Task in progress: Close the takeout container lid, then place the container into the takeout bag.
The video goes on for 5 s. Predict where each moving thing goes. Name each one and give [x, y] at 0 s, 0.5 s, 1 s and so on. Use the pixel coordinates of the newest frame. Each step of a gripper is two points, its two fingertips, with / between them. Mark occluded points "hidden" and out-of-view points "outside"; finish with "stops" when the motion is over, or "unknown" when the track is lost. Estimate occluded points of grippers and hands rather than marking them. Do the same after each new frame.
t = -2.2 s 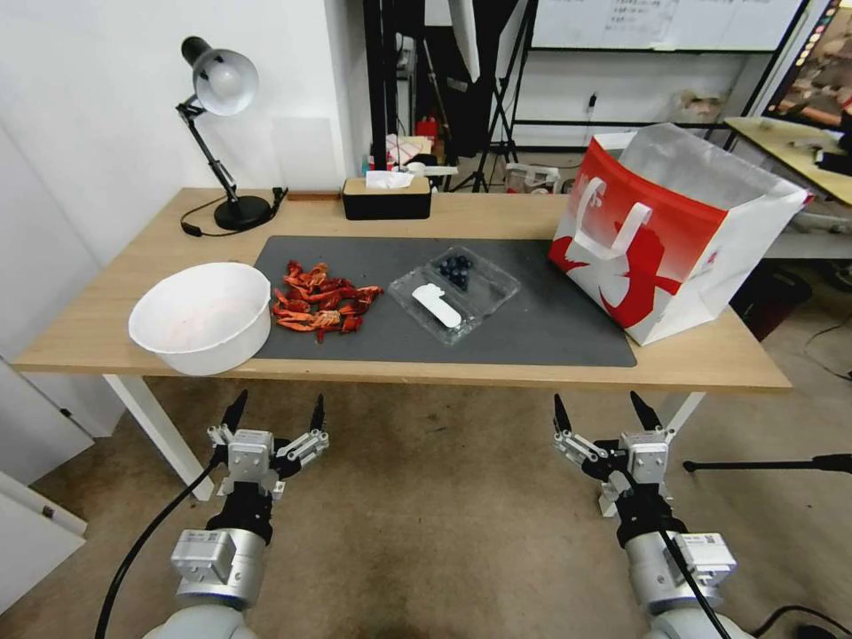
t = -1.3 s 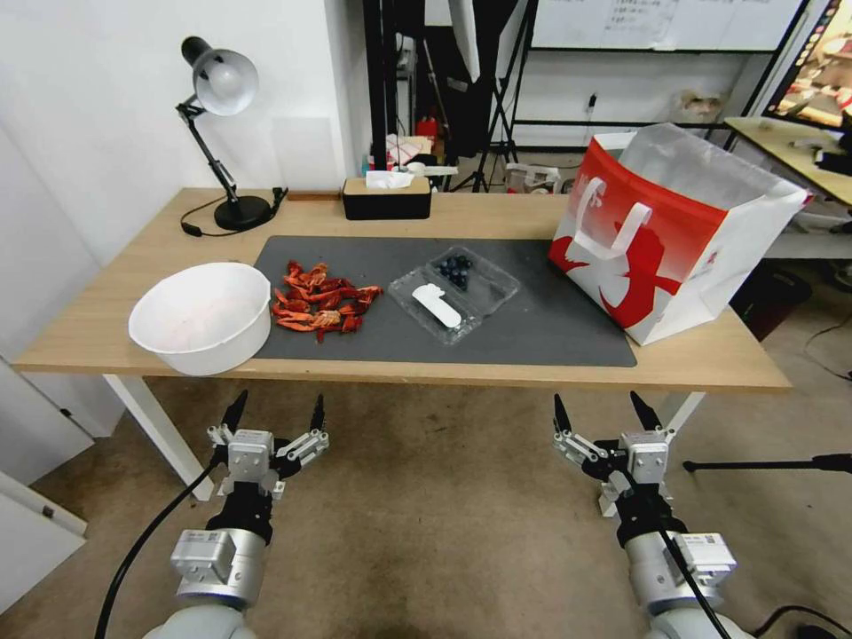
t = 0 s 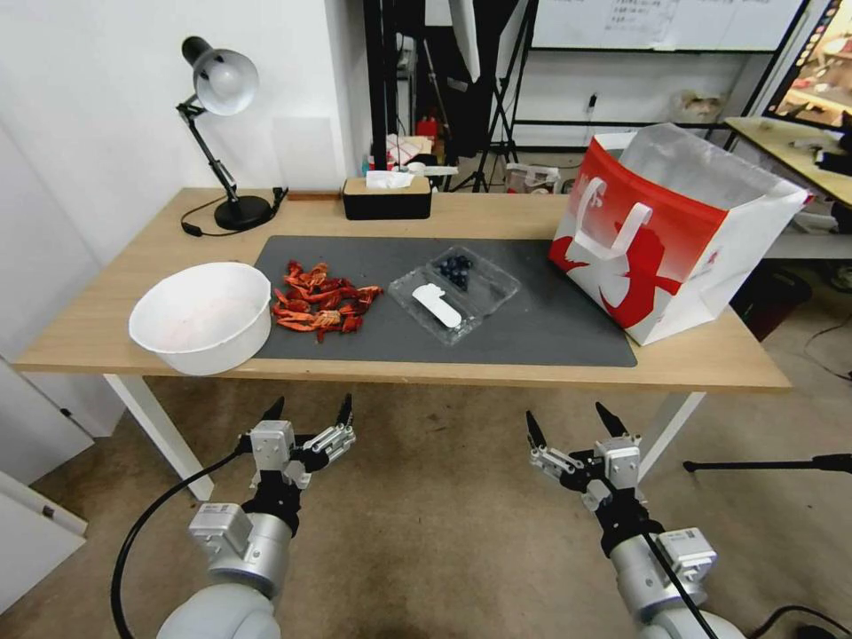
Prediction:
clear plastic takeout container: [454, 293] [454, 293] [454, 293] [454, 293] [454, 293] [454, 293] [454, 293] [452, 291] [448, 289] [442, 286] [438, 285]
robot's left gripper: [286, 398]/[350, 395] [292, 397]/[355, 395] [303, 396]/[364, 398] [299, 399]/[359, 399] [296, 403]/[356, 402] [293, 404]/[352, 402] stops
robot's right gripper: [595, 404]/[529, 414] [601, 387]/[533, 396] [609, 363]/[543, 368] [598, 326]/[536, 332] [577, 307]/[521, 313] [543, 311]/[491, 319] [527, 314]/[477, 322] [516, 315]/[465, 323] [506, 317]/[455, 322] [492, 314]/[441, 319] [483, 316]/[432, 320]

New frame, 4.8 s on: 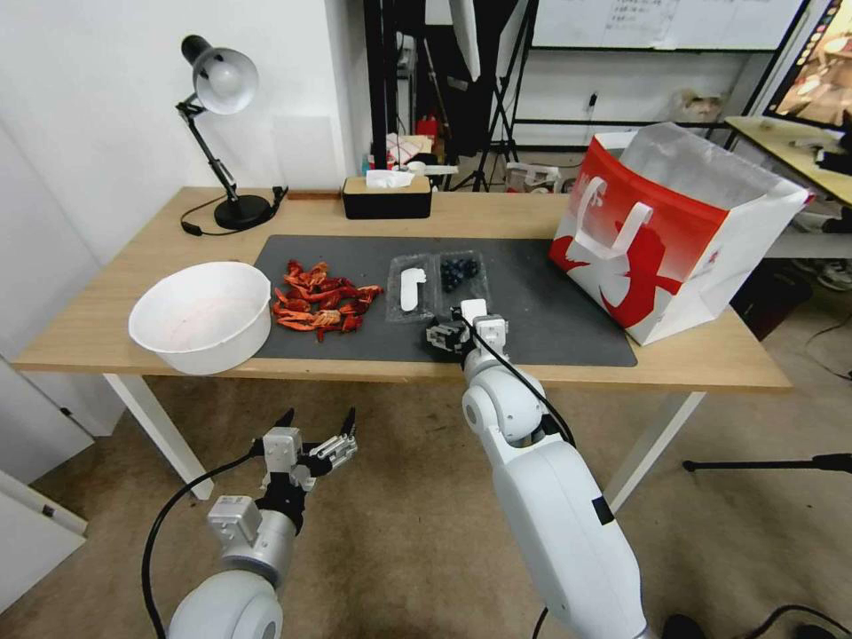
robot's left gripper: [295, 411]/[354, 408] [295, 410]/[353, 408] [296, 406]/[354, 404] [296, 404]/[354, 403] [295, 407]/[353, 405] [319, 391]/[370, 379] [360, 363]/[396, 339] [401, 335]/[431, 301] [424, 330]/[455, 295] stops
robot's right gripper: [485, 314]/[434, 319] [488, 319]/[436, 324] [563, 299]/[502, 300] [615, 332]/[546, 336] [595, 388]/[530, 392] [574, 382]/[510, 392] [564, 385]/[500, 398] [573, 391]/[508, 404] [578, 392]/[512, 404] [585, 395]/[518, 407] [586, 392]/[519, 403]

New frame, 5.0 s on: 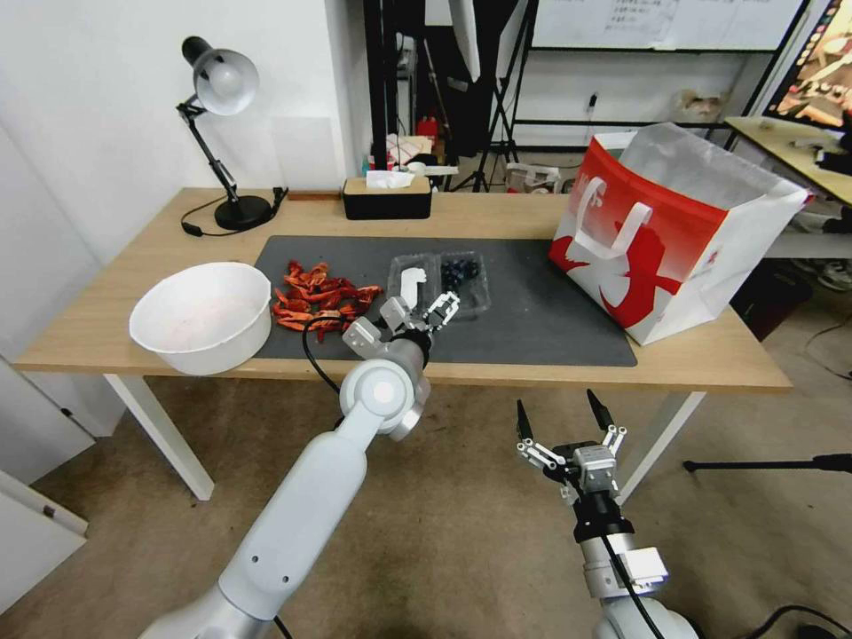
clear plastic takeout container: [438, 285] [439, 285] [440, 282] [441, 278] [444, 277] [447, 276] [451, 276] [458, 277] [465, 278] stops
robot's left gripper: [427, 326]/[457, 291] [426, 323]/[456, 288] [427, 319]/[456, 283] [427, 305]/[455, 269] [414, 293]/[452, 269] [412, 285]/[454, 268] [422, 270]/[467, 261] [450, 273]/[492, 265] [478, 275]/[512, 256] [482, 287]/[511, 266] [486, 293]/[498, 286]
robot's right gripper: [586, 392]/[519, 403] [584, 396]/[518, 406] [583, 399]/[516, 410] [581, 403]/[514, 414] [577, 405]/[511, 417] [577, 408]/[510, 420] [577, 409]/[510, 420] [579, 412]/[511, 423] [579, 414]/[511, 425] [579, 413]/[511, 423] [604, 392]/[535, 398]

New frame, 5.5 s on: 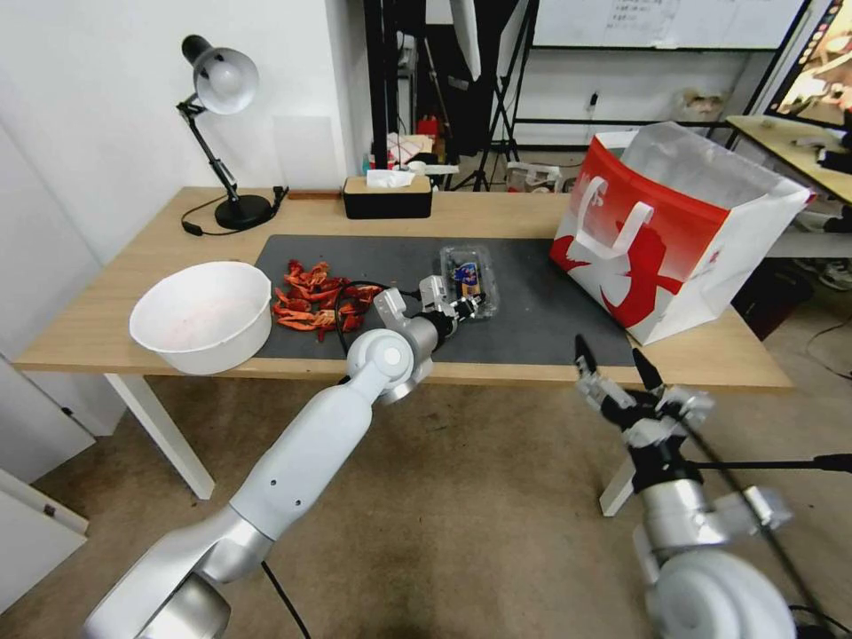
robot's right gripper: [634, 350]/[580, 337] [596, 322]/[571, 293] [581, 292]/[557, 261] [548, 287]/[521, 259] [529, 287]/[497, 262] [515, 293]/[484, 267] [500, 294]/[468, 269] [499, 294]/[466, 269] [497, 282]/[465, 256] [488, 282]/[468, 267] [481, 279]/[481, 278]

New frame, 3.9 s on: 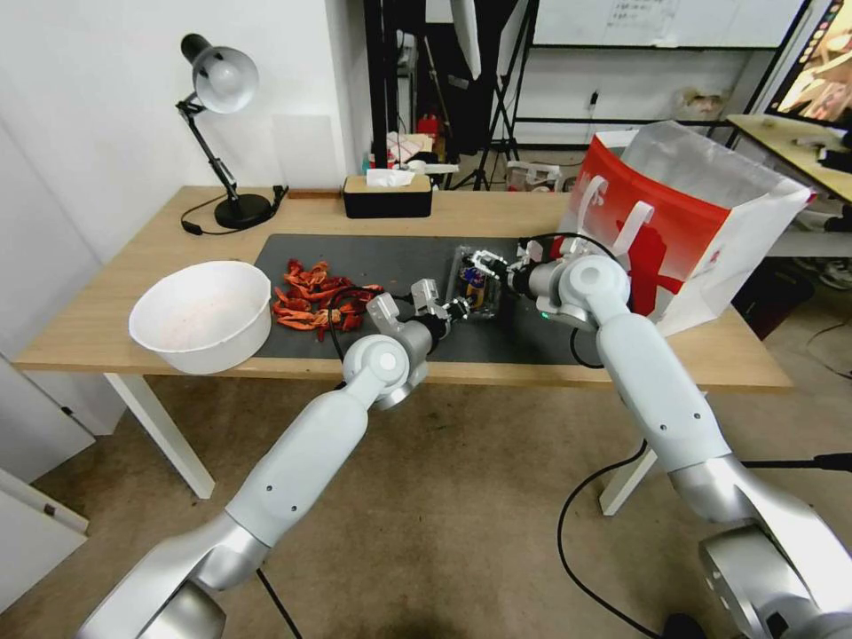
clear plastic takeout container: [475, 282] [473, 282] [471, 282] [468, 282] [463, 281] [458, 281] [482, 218] [536, 173] [635, 156] [733, 138] hidden
robot's left gripper: [476, 296]/[477, 296] [475, 295]/[475, 295] [474, 295]/[474, 295] [462, 290]/[462, 290] [419, 302]/[428, 300] [338, 343]/[377, 344] [296, 372]/[350, 369] [282, 392]/[336, 386] [283, 399]/[337, 391] [296, 394]/[348, 387] [297, 394]/[349, 386]
robot's right gripper: [497, 285]/[465, 259] [490, 281]/[466, 263] [482, 281]/[476, 277] [482, 277]/[482, 277] [483, 276]/[483, 276] [471, 270]/[471, 270] [491, 228]/[491, 228] [566, 104]/[566, 104] [725, 69]/[725, 69] [769, 124]/[766, 122] [755, 144]/[730, 124]

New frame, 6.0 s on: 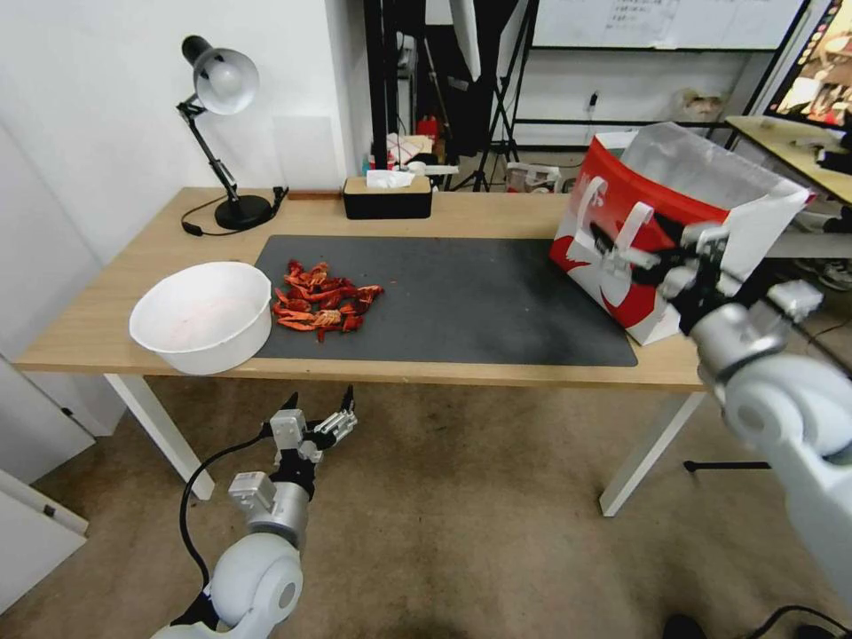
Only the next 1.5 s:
robot's right gripper: [657, 211]/[595, 221] [657, 300]/[593, 304] [657, 362]/[593, 358] [637, 390]/[577, 383]

